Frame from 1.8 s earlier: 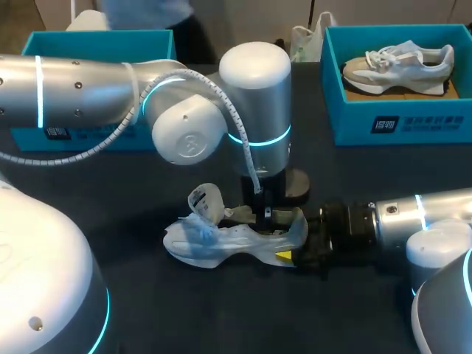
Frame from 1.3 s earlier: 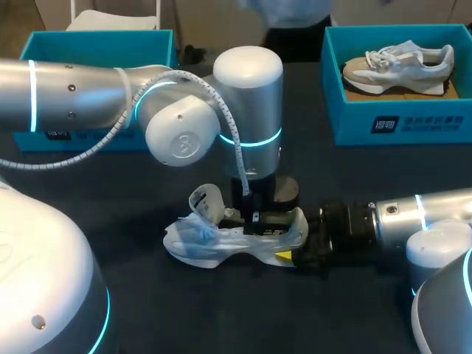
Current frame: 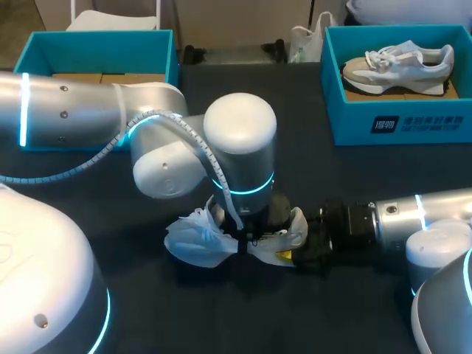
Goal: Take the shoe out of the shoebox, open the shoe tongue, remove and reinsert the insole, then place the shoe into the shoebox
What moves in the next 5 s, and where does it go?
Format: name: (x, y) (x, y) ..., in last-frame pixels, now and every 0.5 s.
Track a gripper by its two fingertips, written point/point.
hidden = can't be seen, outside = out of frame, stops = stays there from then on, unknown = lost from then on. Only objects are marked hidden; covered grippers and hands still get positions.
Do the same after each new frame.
blue and black insole: (240, 235) (240, 235) (241, 232) (242, 229) (242, 227) (243, 227) (243, 228) (243, 228) (243, 228) (243, 227) (244, 221)
robot's left gripper: (244, 237)/(244, 246) (247, 233)/(247, 235) (243, 221)/(244, 222) (244, 217)/(244, 218) (243, 210)/(243, 211) (246, 213)/(246, 214) (248, 206)/(250, 220) (255, 206)/(255, 221) (262, 207)/(261, 223) (267, 209)/(267, 211) (262, 206)/(262, 207)

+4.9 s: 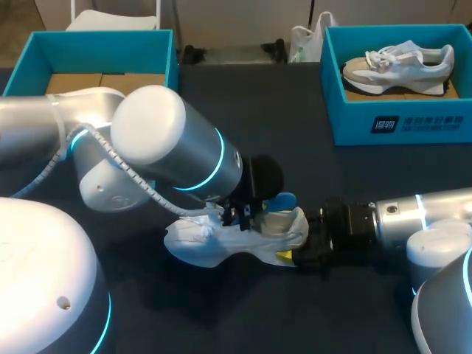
blue and black insole: (243, 221) (246, 221) (248, 221) (251, 221) (252, 221) (252, 221) (252, 220) (257, 217) (269, 209) (293, 190) (318, 159)
robot's left gripper: (261, 205)/(261, 206) (268, 207)/(268, 208) (281, 207)/(283, 217) (269, 201)/(276, 220) (267, 200)/(278, 228) (267, 206)/(276, 227) (270, 209)/(277, 224) (273, 214)/(275, 218) (292, 203)/(293, 205) (325, 175)/(326, 177) (335, 144)/(336, 146)

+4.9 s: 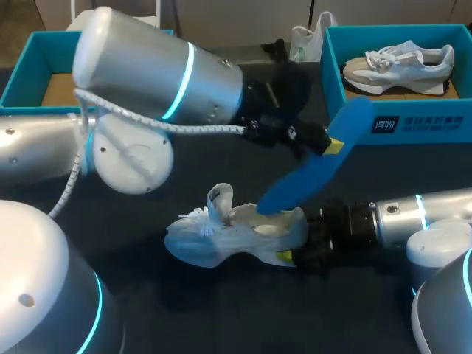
blue and black insole: (319, 161) (310, 150) (285, 127) (260, 105) (238, 87) (223, 88) (210, 91) (202, 95) (198, 96) stops
robot's left gripper: (338, 146)/(339, 147) (329, 132)/(330, 134) (314, 73)/(315, 74) (273, 67)/(273, 68) (240, 62)/(240, 63) (220, 59)/(220, 60) (214, 59)/(214, 60) (205, 68)/(205, 69) stops
robot's right gripper: (276, 255)/(278, 227) (276, 255)/(278, 227) (276, 255)/(278, 227) (276, 255)/(278, 227) (276, 255)/(278, 227) (276, 255)/(278, 227) (276, 255)/(278, 227) (276, 255)/(278, 227) (278, 256)/(281, 225) (289, 254)/(294, 221) (294, 243)/(298, 210)

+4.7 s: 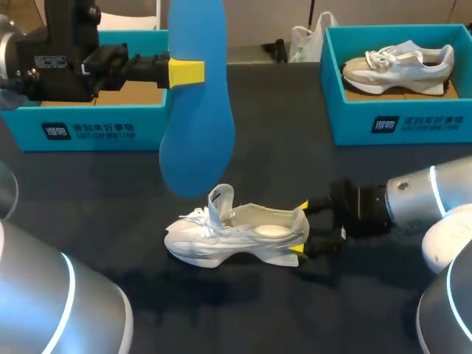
robot's right gripper: (292, 250)/(296, 217) (294, 240)/(299, 207) (292, 233)/(299, 202) (282, 231)/(291, 200) (277, 231)/(285, 199) (269, 215)/(274, 183) (263, 216)/(271, 186) (263, 220)/(269, 190) (260, 227)/(268, 197) (261, 223)/(264, 211) (257, 217)/(257, 216)

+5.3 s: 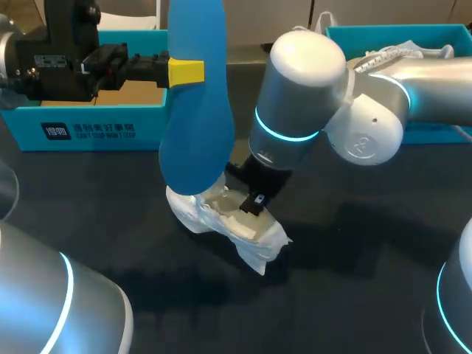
white sneaker: (227, 219) (230, 221) (234, 223) (242, 224) (249, 225) stops
robot's right gripper: (254, 216)/(255, 215) (253, 222)/(255, 222) (255, 229)/(256, 229) (264, 234)/(266, 234) (272, 238)/(273, 238) (269, 237)/(272, 237) (255, 219)/(286, 219) (260, 204)/(294, 208) (275, 170)/(304, 182) (274, 137)/(296, 155) (280, 132)/(294, 153)

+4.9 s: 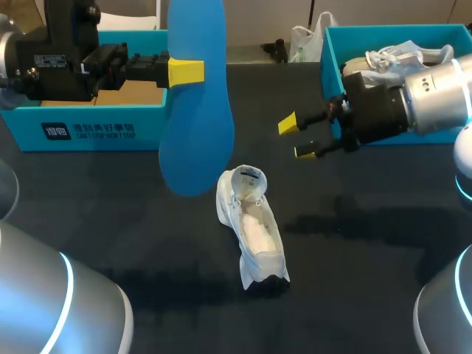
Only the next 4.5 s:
blue and black insole: (197, 97) (197, 97) (196, 87) (203, 85) (214, 99) (219, 110) (221, 118) (225, 125) (231, 133) (238, 141)
robot's left gripper: (204, 70)/(204, 71) (204, 70)/(204, 71) (201, 69)/(200, 70) (208, 80)/(208, 83) (218, 102)/(218, 105) (227, 114)/(227, 116) (232, 126)/(232, 128) (228, 139)/(228, 140) (235, 149)/(235, 150) (244, 154)/(244, 155)
robot's right gripper: (280, 132)/(295, 152) (279, 117)/(288, 145) (274, 118)/(280, 152) (274, 119)/(281, 154) (274, 119)/(280, 154) (274, 119)/(280, 153) (274, 119)/(280, 154) (274, 119)/(280, 154) (274, 119)/(280, 154) (267, 117)/(274, 151)

